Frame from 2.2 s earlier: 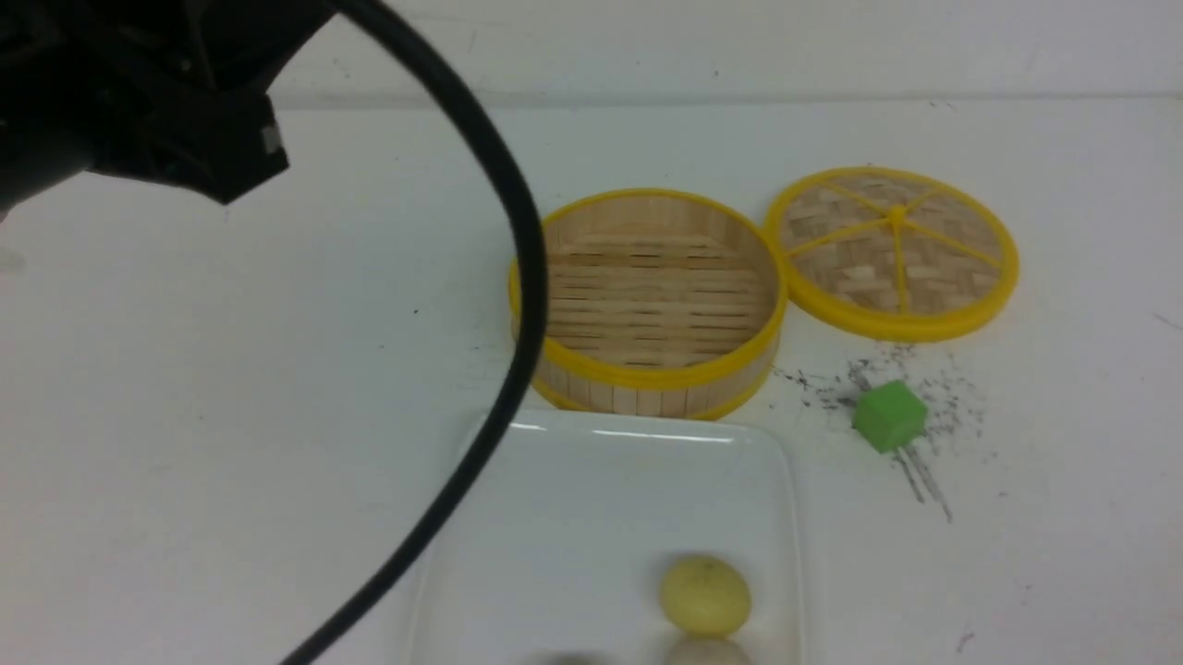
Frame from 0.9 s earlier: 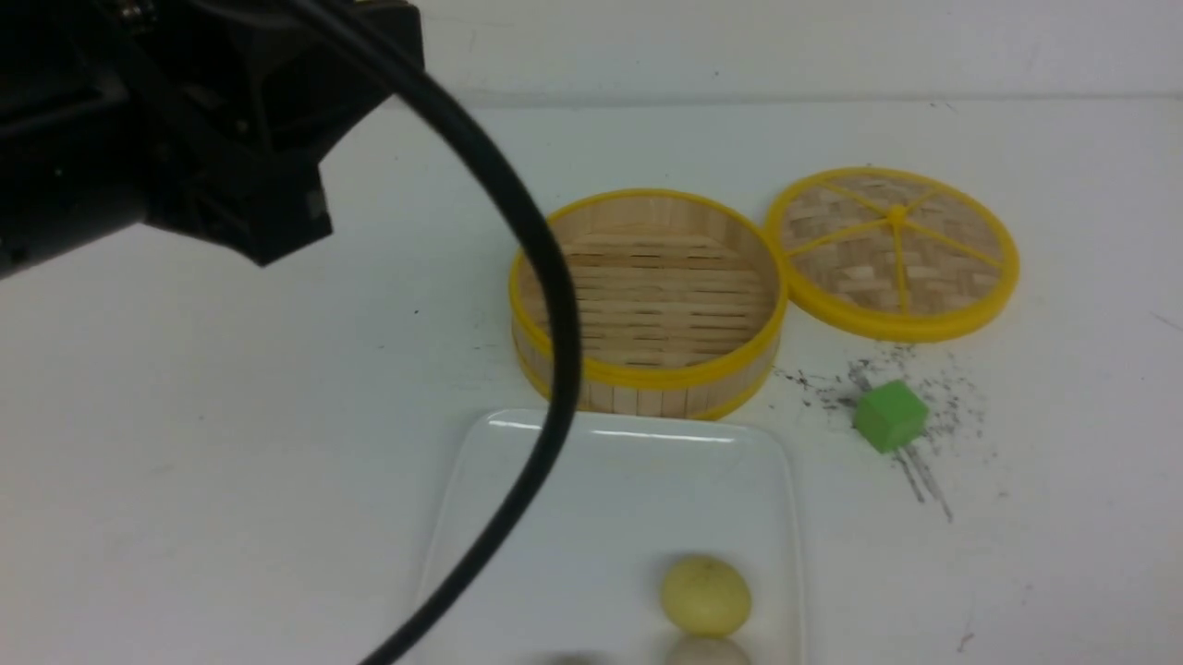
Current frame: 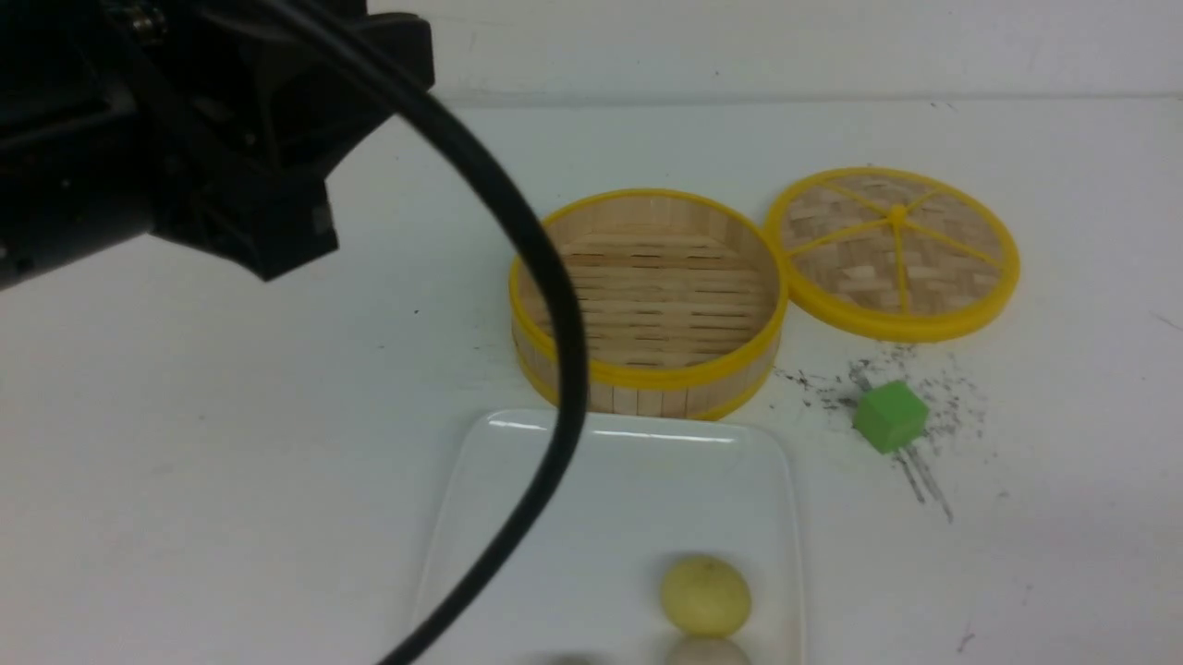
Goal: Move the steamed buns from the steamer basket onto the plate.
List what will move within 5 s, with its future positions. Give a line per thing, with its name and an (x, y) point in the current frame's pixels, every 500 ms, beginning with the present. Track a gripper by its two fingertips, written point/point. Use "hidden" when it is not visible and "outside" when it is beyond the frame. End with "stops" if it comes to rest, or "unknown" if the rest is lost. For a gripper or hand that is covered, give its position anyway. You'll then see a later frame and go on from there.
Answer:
robot's left gripper: (363, 16)/(420, 46) (363, 16)/(420, 46) (363, 16)/(420, 46) (363, 16)/(420, 46) (363, 16)/(420, 46) (363, 16)/(420, 46) (363, 16)/(420, 46) (362, 16)/(420, 45) (363, 14)/(421, 43) (364, 16)/(421, 45) (471, 131)/(491, 140)
robot's right gripper: outside outside outside outside (1164, 633)/(1169, 630) outside outside outside outside stops

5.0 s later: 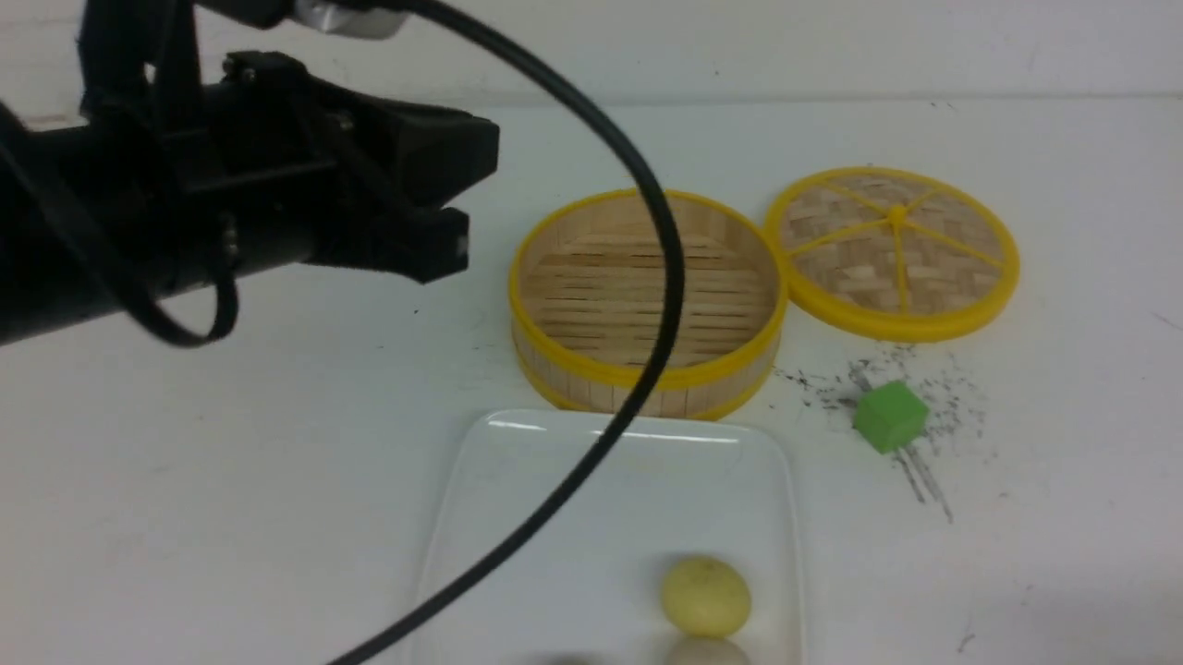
robot's left gripper: (471, 131)/(491, 140) (422, 58)/(423, 58) outside outside (111, 118)/(115, 118) (1, 457)/(8, 456) outside outside outside outside outside

